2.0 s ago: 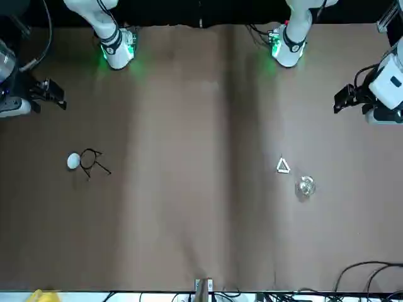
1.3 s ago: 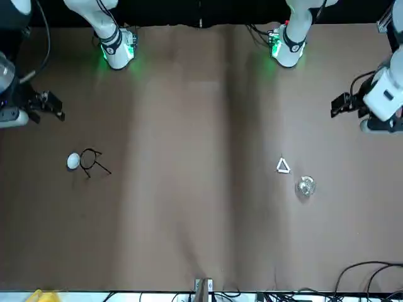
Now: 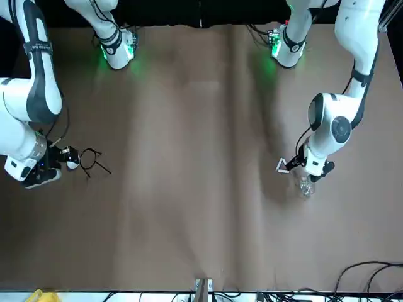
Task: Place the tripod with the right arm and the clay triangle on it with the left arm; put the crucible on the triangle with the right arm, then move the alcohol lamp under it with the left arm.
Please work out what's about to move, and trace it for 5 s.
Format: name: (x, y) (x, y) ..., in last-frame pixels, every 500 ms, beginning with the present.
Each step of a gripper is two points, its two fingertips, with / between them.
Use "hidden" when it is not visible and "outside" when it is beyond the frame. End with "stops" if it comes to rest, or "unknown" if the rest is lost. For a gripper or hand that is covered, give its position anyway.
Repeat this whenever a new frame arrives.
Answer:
black wire tripod: (92, 162) (92, 162) (92, 162) (92, 162) (92, 162) (92, 162) (92, 162) (91, 162) (101, 166) (124, 166) (156, 160)
white clay triangle: (283, 167) (283, 167) (283, 167) (283, 167) (283, 166) (284, 166) (288, 171) (288, 171) (281, 171) (274, 171) (269, 171)
left gripper: (79, 157)/(77, 163) (82, 157)/(81, 164) (84, 156)/(83, 163) (85, 157)/(84, 164) (85, 158)/(84, 165) (85, 159)/(84, 165) (84, 160)/(84, 165) (83, 161)/(83, 165) (94, 162)/(93, 167) (120, 159)/(119, 163) (155, 151)/(155, 156)
right gripper: (285, 165)/(288, 171) (283, 166)/(287, 171) (281, 164)/(285, 169) (281, 163)/(285, 168) (281, 163)/(284, 167) (282, 164)/(285, 168) (286, 166)/(289, 170) (286, 165)/(288, 168) (278, 166)/(280, 170) (270, 168)/(272, 171) (264, 170)/(267, 173)

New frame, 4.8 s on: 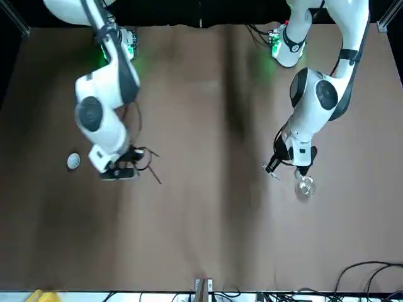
black wire tripod: (144, 162) (173, 158) (194, 156) (201, 156) (202, 157) stops
white clay triangle: (271, 171) (266, 172) (262, 173) (259, 175) (259, 176) (260, 176) (260, 176) (258, 178) (242, 171) (214, 162) (199, 162)
left gripper: (143, 153)/(142, 157) (174, 149)/(173, 154) (196, 147)/(196, 152) (205, 147)/(204, 152) (207, 148)/(206, 152) (209, 149)/(207, 155) (195, 154)/(193, 161) (169, 161)/(167, 169) (92, 176)/(91, 181) (62, 173)/(61, 177) (60, 165)/(59, 169)
right gripper: (266, 169)/(269, 172) (262, 170)/(265, 173) (258, 171)/(261, 174) (255, 172)/(258, 176) (255, 173)/(258, 176) (255, 173)/(259, 177) (255, 174)/(258, 178) (254, 176)/(257, 179) (239, 167)/(242, 171) (210, 157)/(213, 160) (195, 157)/(198, 160)

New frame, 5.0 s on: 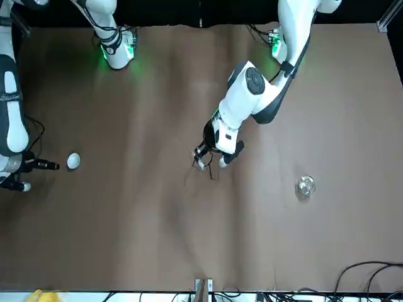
white crucible: (74, 161) (74, 161) (74, 161) (73, 160) (73, 161) (75, 161) (94, 160) (118, 159) (141, 157) (165, 150) (185, 152)
left gripper: (60, 165)/(59, 169) (67, 160)/(66, 163) (72, 157)/(72, 162) (72, 155)/(72, 160) (72, 156)/(72, 160) (72, 158)/(72, 162) (91, 158)/(90, 162) (114, 156)/(114, 161) (137, 155)/(137, 160) (161, 147)/(160, 152) (182, 148)/(180, 153)
right gripper: (195, 157)/(198, 160) (194, 158)/(197, 161) (194, 158)/(197, 161) (194, 158)/(197, 161) (195, 156)/(198, 159) (197, 153)/(200, 156) (198, 154)/(201, 157) (199, 156)/(202, 159) (200, 157)/(204, 161) (207, 161)/(212, 166) (246, 173)/(250, 179)

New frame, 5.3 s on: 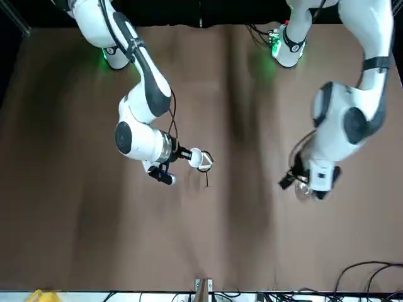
white crucible: (196, 158) (202, 159) stops
left gripper: (193, 154)/(191, 158) (199, 155)/(198, 159) (203, 153)/(202, 157) (204, 154)/(202, 158) (204, 154)/(203, 158) (204, 154)/(202, 159) (203, 155)/(201, 161) (195, 157)/(194, 163) (168, 157)/(167, 163) (140, 157)/(139, 163) (91, 146)/(90, 153)
right gripper: (279, 183)/(284, 189) (323, 183)/(327, 190) (348, 176)/(350, 182) (353, 171)/(357, 178) (351, 171)/(366, 180) (342, 173)/(354, 189) (333, 173)/(342, 195) (325, 170)/(331, 194) (319, 173)/(325, 197) (313, 176)/(319, 200) (306, 177)/(313, 201)

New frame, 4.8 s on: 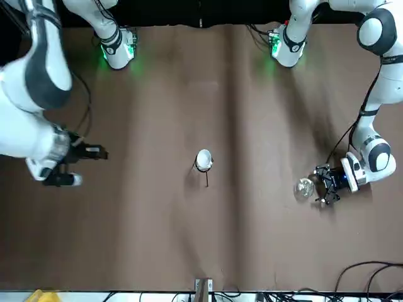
glass alcohol lamp: (304, 188) (303, 189) (303, 190) (303, 190) (295, 191) (286, 191) (260, 189) (238, 186) (226, 184) (219, 180) (217, 178)
left gripper: (108, 152)/(108, 159) (67, 138)/(66, 145) (67, 126)/(65, 133) (60, 127)/(58, 133) (56, 123)/(54, 129) (54, 119)/(51, 125) (51, 112)/(49, 119) stops
right gripper: (309, 177)/(315, 201) (303, 178)/(309, 201) (299, 179)/(305, 203) (299, 180)/(304, 203) (290, 180)/(295, 203) (281, 181)/(285, 203) (256, 177)/(257, 200) (233, 175)/(235, 198) (222, 173)/(224, 195) (216, 169)/(218, 192) (214, 167)/(216, 189)

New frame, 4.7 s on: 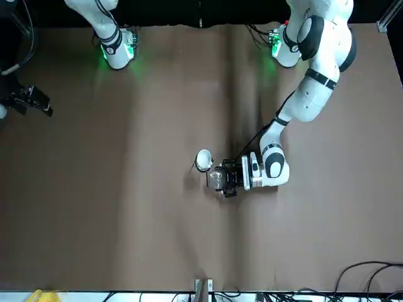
right gripper: (215, 168)/(216, 191) (214, 167)/(215, 189) (213, 165)/(215, 187) (213, 164)/(215, 186) (214, 163)/(216, 186) (217, 162)/(218, 186) (220, 162)/(221, 186) (226, 165)/(228, 188) (226, 170)/(227, 186) (223, 172)/(225, 184) (222, 173)/(223, 182)

